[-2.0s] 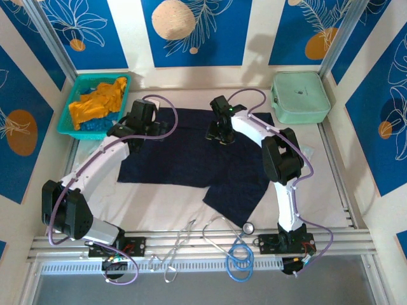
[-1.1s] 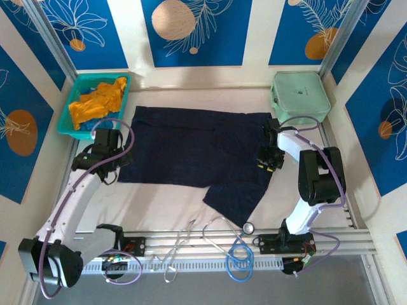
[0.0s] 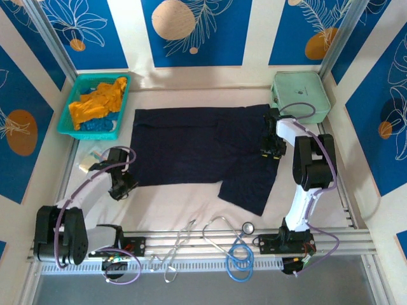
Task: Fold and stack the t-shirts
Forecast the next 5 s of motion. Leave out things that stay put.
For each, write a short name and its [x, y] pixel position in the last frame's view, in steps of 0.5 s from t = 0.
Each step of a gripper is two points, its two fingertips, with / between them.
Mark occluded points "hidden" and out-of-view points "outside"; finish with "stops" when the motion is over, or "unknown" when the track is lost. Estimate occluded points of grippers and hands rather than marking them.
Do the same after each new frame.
robot's left gripper: [123, 194]/[133, 186] [124, 189]/[133, 183] [126, 185]/[132, 181] [129, 181]/[130, 181] [131, 179]/[132, 179] [133, 178]/[133, 177] [134, 174]/[134, 174] [134, 174]/[134, 174] [134, 174]/[134, 174] [129, 182]/[129, 182] [126, 190]/[127, 190]
robot's right gripper: [268, 155]/[275, 157] [259, 151]/[266, 152] [260, 151]/[267, 152] [262, 142]/[268, 142] [255, 133]/[271, 123] [263, 206]/[262, 191] [259, 218]/[255, 206] [261, 221]/[257, 212] [260, 216]/[260, 216] [266, 199]/[266, 199] [275, 200]/[275, 200]

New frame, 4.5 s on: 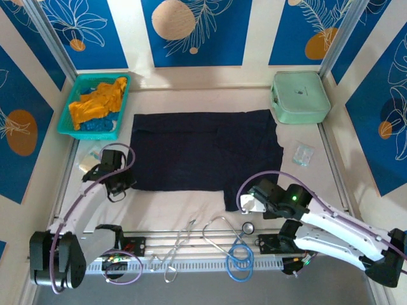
navy blue t-shirt: [209, 158] [207, 157] [205, 156] [204, 149] [204, 146] stops
robot's left gripper: [129, 182]/[130, 182] [126, 190]/[127, 190] [127, 183]/[127, 182] [126, 173]/[127, 172] [124, 164]/[124, 164] [123, 166]/[129, 163] [114, 169]/[134, 159] [108, 162]/[129, 151] [114, 163]/[129, 156] [135, 128]/[136, 128] [145, 131]/[146, 131]
robot's right gripper: [266, 200]/[266, 200] [275, 200]/[275, 200] [258, 169]/[258, 169] [254, 139]/[254, 139] [251, 129]/[251, 129] [249, 127]/[249, 127] [244, 122]/[244, 122] [245, 119]/[245, 119] [244, 123]/[254, 116] [253, 116]/[265, 116] [252, 149]/[252, 149]

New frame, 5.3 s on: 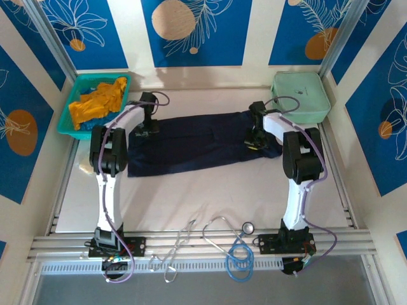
navy blue t-shirt: [203, 143] [193, 144] [192, 152] [193, 153] [194, 153] [195, 154] [205, 153] stops
robot's left gripper: [148, 136]/[149, 136] [146, 158]/[147, 158] [159, 181]/[162, 180] [152, 173]/[156, 172] [154, 184]/[157, 183] [165, 194]/[167, 193] [183, 200]/[186, 199] [182, 202]/[189, 200] [179, 160]/[202, 163] [160, 129]/[180, 151] [175, 171]/[172, 196]
robot's right gripper: [253, 147]/[253, 147] [245, 126]/[245, 126] [234, 118]/[234, 118] [236, 127]/[236, 127] [228, 146]/[228, 146] [227, 139]/[227, 139] [233, 133]/[233, 133] [233, 132]/[233, 132] [234, 102]/[245, 101] [244, 160]/[255, 142] [243, 210]/[237, 195]

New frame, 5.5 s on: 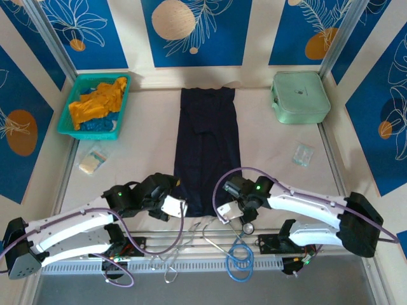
navy blue t-shirt: [207, 153] [207, 153] [207, 153] [207, 153] [207, 153] [206, 154] [207, 156] [209, 158] [208, 152] [208, 144] [208, 141]
robot's left gripper: [178, 184]/[171, 208] [178, 185]/[171, 208] [181, 195]/[171, 215] [181, 202]/[171, 217] [179, 205]/[170, 216] [177, 209]/[177, 209] [176, 204]/[176, 204] [172, 208]/[171, 208] [170, 194]/[170, 194] [172, 163]/[172, 164] [176, 137]/[176, 137]
robot's right gripper: [242, 217]/[236, 205] [241, 219]/[236, 208] [240, 217]/[237, 210] [239, 217]/[237, 210] [239, 216]/[237, 210] [237, 212]/[237, 212] [240, 214]/[240, 214] [246, 220]/[246, 220] [245, 200]/[245, 200] [243, 164]/[243, 164] [241, 135]/[241, 135]

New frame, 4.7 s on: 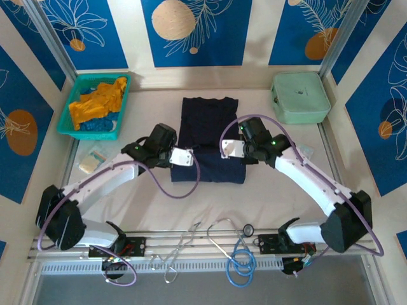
robot's left gripper: [174, 150]/[174, 151] [179, 132]/[179, 133] [180, 133]/[180, 135] [178, 113]/[177, 128] [168, 117]/[168, 137] [178, 153]/[170, 172] [179, 156]/[171, 175] [183, 167]/[174, 183] [181, 166]/[172, 180] [179, 170]/[173, 180] [178, 171]/[178, 171]
robot's right gripper: [242, 149]/[242, 149] [240, 131]/[240, 131] [237, 133]/[237, 133] [237, 127]/[242, 116] [241, 157]/[241, 141] [246, 183]/[242, 168] [245, 183]/[240, 169] [243, 180]/[240, 169] [243, 180]/[240, 169] [242, 178]/[240, 169] [239, 170]/[239, 170]

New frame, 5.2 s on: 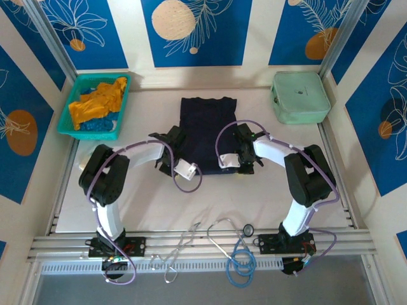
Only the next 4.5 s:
navy blue t-shirt: [207, 137] [208, 139] [207, 161] [206, 164] [206, 158] [206, 154] [205, 150] stops
robot's left gripper: [178, 171]/[178, 171] [175, 166]/[175, 167] [171, 189]/[171, 189] [171, 183]/[171, 184] [170, 152]/[170, 153] [172, 136]/[172, 137] [175, 131]/[175, 133] [165, 108]/[170, 122] [132, 88]/[149, 97] [148, 153]/[163, 154]
robot's right gripper: [239, 170]/[239, 170] [240, 172]/[240, 172] [246, 188]/[246, 188] [250, 186]/[250, 186] [245, 149]/[245, 149] [241, 134]/[241, 134] [237, 133]/[239, 128] [240, 121]/[248, 111] [261, 106]/[278, 105] [235, 151]/[250, 154]

